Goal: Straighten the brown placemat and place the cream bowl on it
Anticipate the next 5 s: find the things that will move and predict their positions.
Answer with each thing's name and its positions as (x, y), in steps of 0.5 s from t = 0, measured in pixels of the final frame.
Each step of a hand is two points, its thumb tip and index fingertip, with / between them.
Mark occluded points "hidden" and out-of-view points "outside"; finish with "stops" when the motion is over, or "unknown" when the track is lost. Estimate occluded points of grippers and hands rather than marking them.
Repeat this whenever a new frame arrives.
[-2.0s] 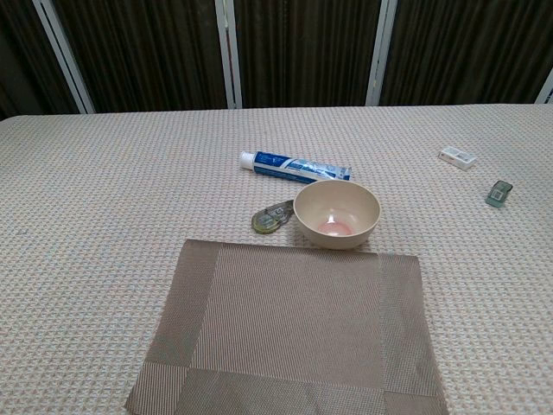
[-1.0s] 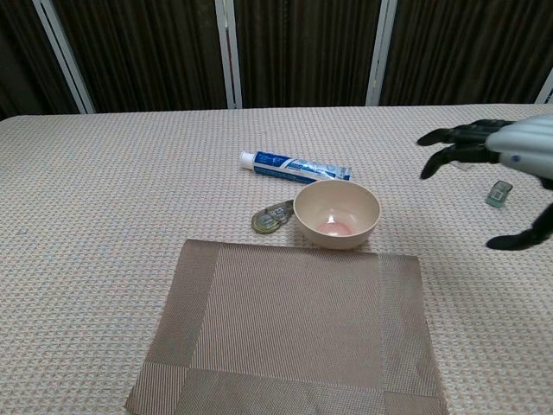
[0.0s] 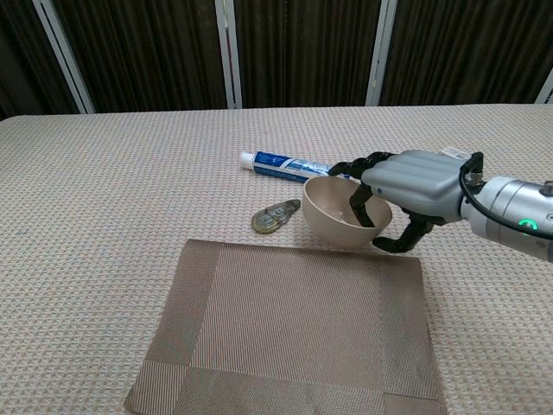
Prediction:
cream bowl: (347, 212) (455, 167) (531, 172) (551, 197) (550, 204) stops
small green eraser: hidden (499, 194) (499, 194) (487, 190) (479, 188) stops
left robot hand: outside outside outside outside outside (0, 303)/(29, 211) (54, 379)/(96, 329) (102, 411)/(141, 380) (125, 403)/(158, 376) (124, 408)/(157, 383) (143, 401)/(164, 389)
right robot hand: (374, 242)/(371, 227) (478, 201)/(478, 182) outside outside outside outside outside outside outside outside outside

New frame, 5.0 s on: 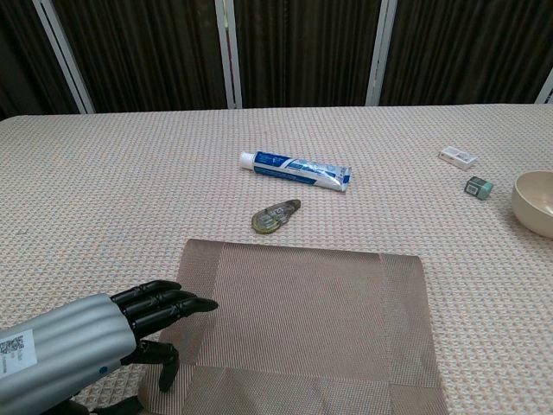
brown placemat: (296, 331) (297, 330) (296, 330) (298, 319) (285, 269) (218, 249) (226, 269) stops
left robot hand: (143, 401)/(164, 389) (146, 397)/(160, 395) (156, 380)/(164, 389) (184, 266)/(193, 271) (157, 117)/(167, 111) (59, 111)/(64, 85) (19, 140)/(12, 50) outside outside outside outside
right robot hand: outside outside outside outside outside outside outside (530, 276)/(470, 185) (425, 316)/(360, 267) (387, 345)/(332, 306) (379, 352)/(327, 313)

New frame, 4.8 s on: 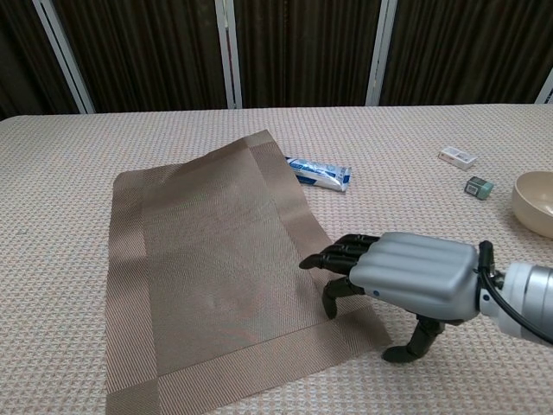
brown placemat: (226, 269) (224, 268) (222, 267) (227, 269) (257, 281) (353, 278) (368, 240) (352, 240) stops
left robot hand: outside outside outside outside outside outside outside outside outside (83, 265)/(138, 193) (143, 280)/(192, 230)
right robot hand: (384, 355)/(331, 316) (371, 347)/(320, 308) (360, 333)/(323, 308) (356, 323)/(344, 316) (402, 321)/(392, 316) (514, 232)/(501, 229) (475, 137)/(461, 131) (517, 85)/(503, 31) outside outside outside

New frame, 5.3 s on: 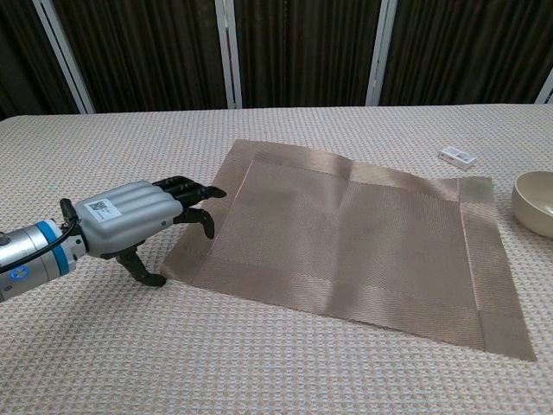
brown placemat: (348, 242) (348, 242) (348, 242) (351, 245) (351, 259) (329, 283) (282, 303) (270, 312) stops
left robot hand: (164, 281)/(211, 237) (177, 269)/(208, 245) (176, 269)/(201, 250) (187, 267)/(195, 263) (186, 289)/(192, 287) (149, 328)/(157, 325) (78, 359)/(90, 353) (16, 405)/(111, 346) outside outside outside

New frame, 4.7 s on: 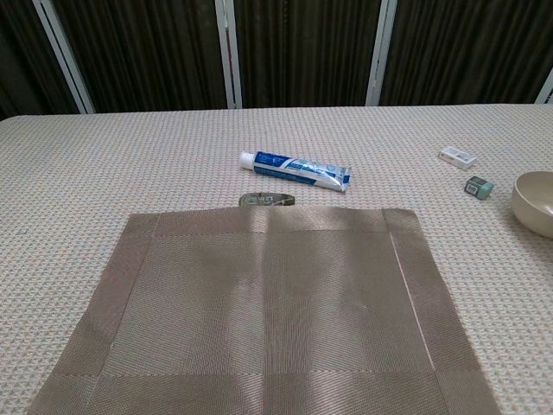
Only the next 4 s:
cream bowl: (550, 204) (550, 204) (551, 203) (543, 197) (512, 159) (365, 192) (246, 265) (254, 274) (254, 274)
right robot hand: outside (551, 238)/(527, 204) (551, 230)/(544, 209) (551, 223)/(551, 206) (537, 193)/(538, 176) (407, 226)/(403, 211) (293, 289)/(287, 279) (338, 302)/(239, 217) (491, 197)/(415, 69)

